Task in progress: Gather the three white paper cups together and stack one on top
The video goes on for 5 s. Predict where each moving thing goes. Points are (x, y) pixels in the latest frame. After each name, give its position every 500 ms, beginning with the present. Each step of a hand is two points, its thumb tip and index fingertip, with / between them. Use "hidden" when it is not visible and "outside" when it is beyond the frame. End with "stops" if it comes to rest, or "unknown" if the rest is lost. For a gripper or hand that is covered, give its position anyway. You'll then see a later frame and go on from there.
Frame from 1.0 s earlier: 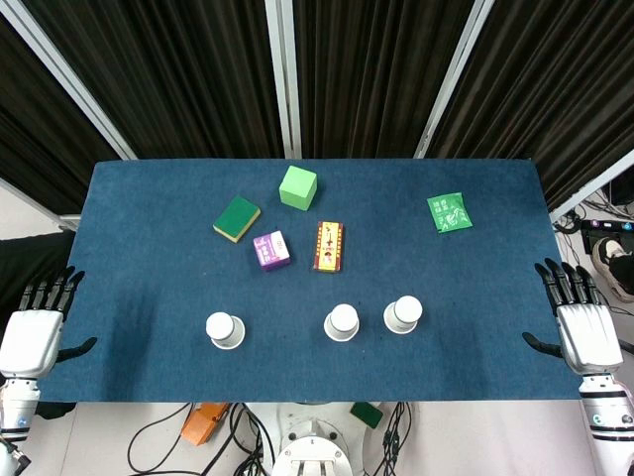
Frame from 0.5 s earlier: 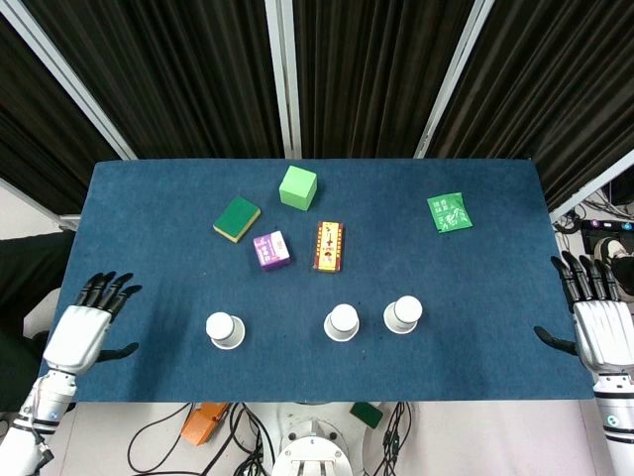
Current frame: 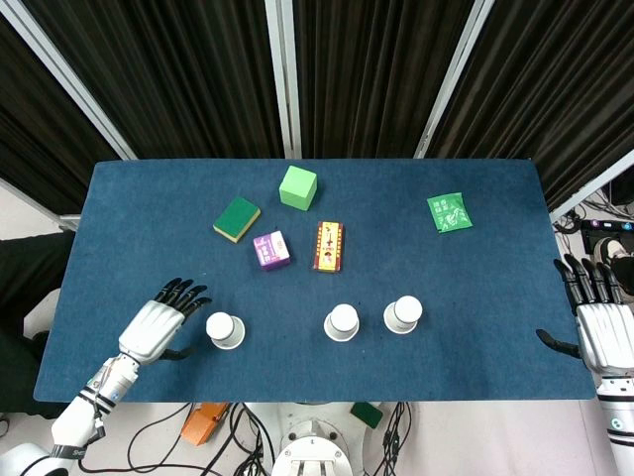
white paper cup: (225, 330) (225, 330) (245, 326) (281, 320) stops
white paper cup: (342, 322) (342, 322) (342, 322) (342, 322) (342, 322) (342, 322) (342, 322) (338, 323) (318, 319) stops
left robot hand: (191, 350)/(211, 299) (206, 344)/(220, 308) (226, 337)/(240, 304) (263, 330)/(279, 297) (261, 334)/(288, 281) (221, 318)/(236, 256) (171, 322)/(174, 256) (161, 323)/(162, 256) (157, 324)/(156, 259) stops
right robot hand: (537, 330)/(555, 260) (536, 330)/(553, 261) (537, 331)/(555, 262) (540, 334)/(559, 264) (528, 336)/(542, 266) (444, 345)/(425, 278) (379, 343)/(358, 293) (347, 336)/(331, 302) (325, 332)/(310, 298) (319, 330)/(301, 297) (336, 319)/(314, 269)

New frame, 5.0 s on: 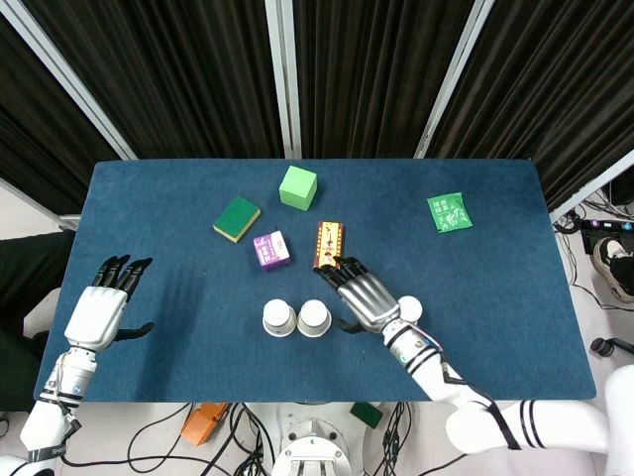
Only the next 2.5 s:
white paper cup: (402, 314) (402, 314) (396, 312) (363, 302) (309, 304) (288, 305)
right robot hand: (336, 319)/(314, 269) (414, 330)/(399, 278) (404, 324)/(393, 290) (371, 314)/(358, 280) (314, 317)/(295, 283) (292, 318)/(271, 284)

